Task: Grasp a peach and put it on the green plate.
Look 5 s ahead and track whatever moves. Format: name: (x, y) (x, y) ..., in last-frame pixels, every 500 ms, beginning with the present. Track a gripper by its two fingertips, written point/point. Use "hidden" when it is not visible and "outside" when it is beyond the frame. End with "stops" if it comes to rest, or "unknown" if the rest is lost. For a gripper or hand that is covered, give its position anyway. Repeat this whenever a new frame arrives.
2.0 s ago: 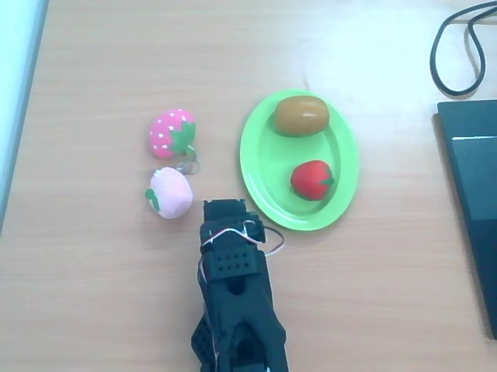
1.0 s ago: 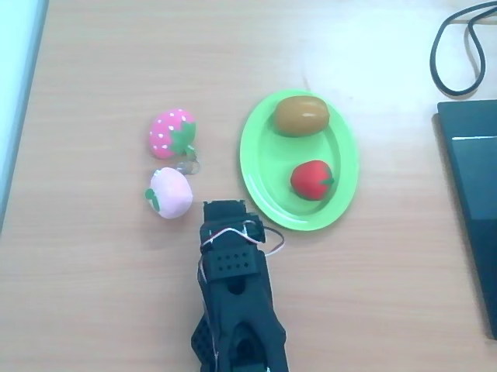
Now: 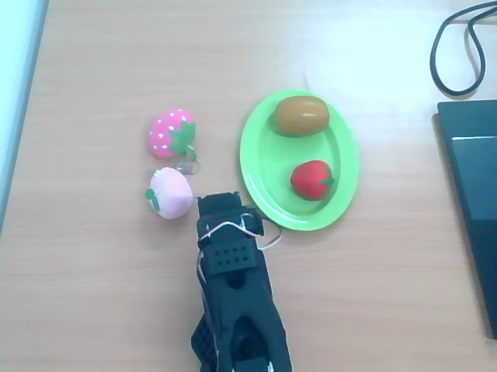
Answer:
pale pink plush peach: (170, 193) (170, 193) (170, 193) (170, 193) (170, 193) (169, 192) (172, 190) (183, 187) (197, 175) (211, 163) (251, 150)
black robot gripper: (224, 224)/(225, 231) (215, 207)/(220, 217) (188, 174)/(215, 210) (165, 175)/(200, 207) (155, 172)/(193, 206) (156, 179)/(190, 210) (155, 182)/(190, 208) (161, 183)/(196, 202) (171, 177)/(207, 192) (180, 170)/(218, 182) (235, 136)/(254, 171)

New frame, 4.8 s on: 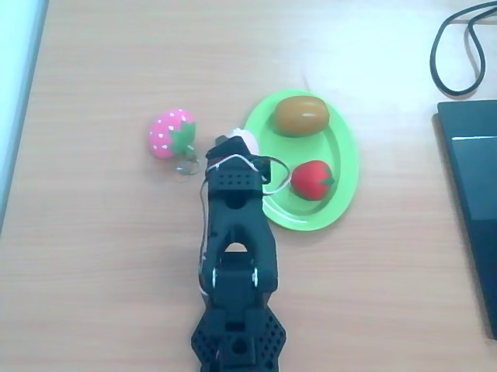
pale pink plush peach: (238, 153) (272, 146) (288, 146) (293, 147) (291, 147) (288, 145) (281, 146) (277, 147) stops
black robot gripper: (218, 140)/(241, 174) (260, 130)/(272, 166) (277, 130)/(285, 166) (284, 130)/(290, 167) (282, 125)/(286, 166) (279, 114)/(280, 161) (268, 110)/(266, 157) (254, 105)/(252, 147) (242, 109)/(241, 145) (228, 133)/(230, 161) (230, 167)/(231, 189)

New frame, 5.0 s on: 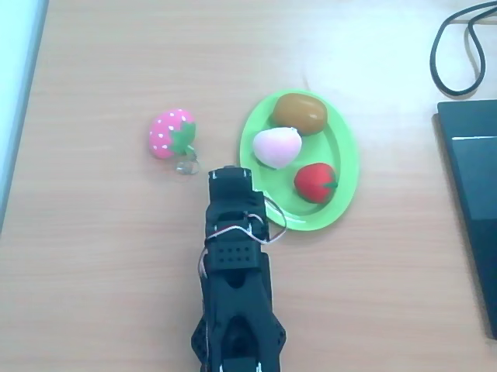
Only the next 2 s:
black robot gripper: (230, 167)/(231, 189) (231, 195)/(231, 206) (232, 217)/(233, 226) (232, 228)/(233, 235) (232, 229)/(233, 236)

